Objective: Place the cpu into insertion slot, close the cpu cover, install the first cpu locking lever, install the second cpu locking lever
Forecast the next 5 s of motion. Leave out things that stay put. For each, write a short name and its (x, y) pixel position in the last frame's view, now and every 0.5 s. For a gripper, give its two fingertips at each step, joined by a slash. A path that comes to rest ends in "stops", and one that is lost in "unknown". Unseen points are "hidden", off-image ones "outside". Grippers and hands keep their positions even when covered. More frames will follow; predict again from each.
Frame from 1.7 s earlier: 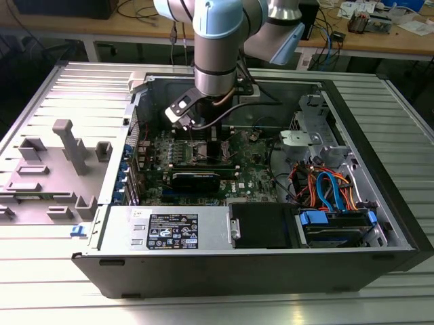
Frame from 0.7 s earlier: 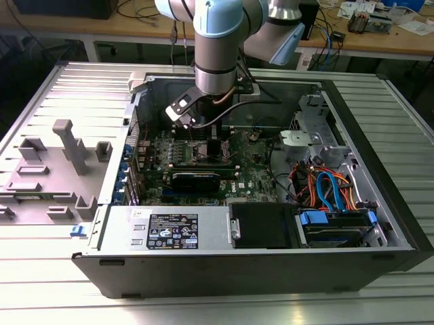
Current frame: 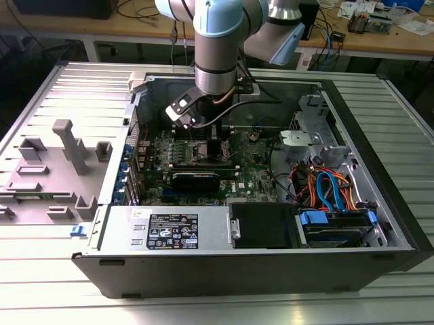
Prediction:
gripper: (212, 159)/(211, 145) (212, 159)/(211, 144) (212, 158)/(212, 143) (212, 156)/(212, 141) (212, 153)/(211, 141) (211, 147)/(211, 144) stops

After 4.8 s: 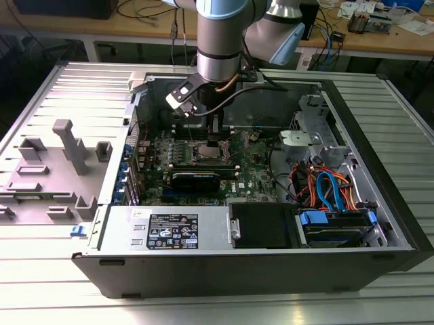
gripper: (212, 145)/(212, 145) (213, 145)/(213, 145) (213, 144)/(213, 144) (213, 143)/(213, 143) (216, 143)/(216, 143) (216, 142)/(216, 142) (216, 141)/(216, 141) (216, 141)/(216, 141) (216, 141)/(216, 141) (216, 140)/(216, 140) (217, 137)/(217, 137)

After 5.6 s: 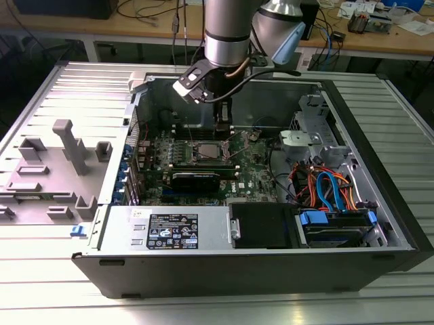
gripper: (218, 136)/(218, 136) (223, 136)/(223, 136) (223, 134)/(223, 134) (226, 134)/(226, 134) (228, 133)/(227, 133) (231, 133)/(231, 133) (237, 133)/(237, 133) (242, 133)/(242, 133) (246, 133)/(246, 133) (252, 133)/(252, 133) (254, 133)/(254, 133)

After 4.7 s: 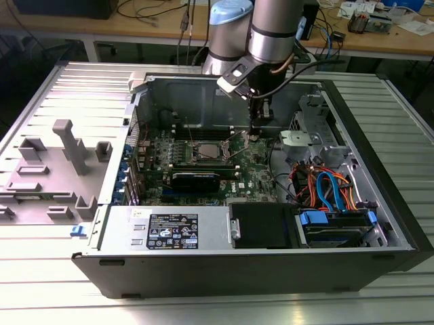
gripper: (253, 133)/(253, 133) (254, 133)/(254, 133) (254, 133)/(254, 133) (255, 134)/(255, 133) (255, 135)/(255, 135) (255, 138)/(255, 138) (254, 140)/(254, 140) (251, 140)/(251, 140) (249, 139)/(249, 139) (247, 138)/(247, 138) (245, 138)/(245, 138)

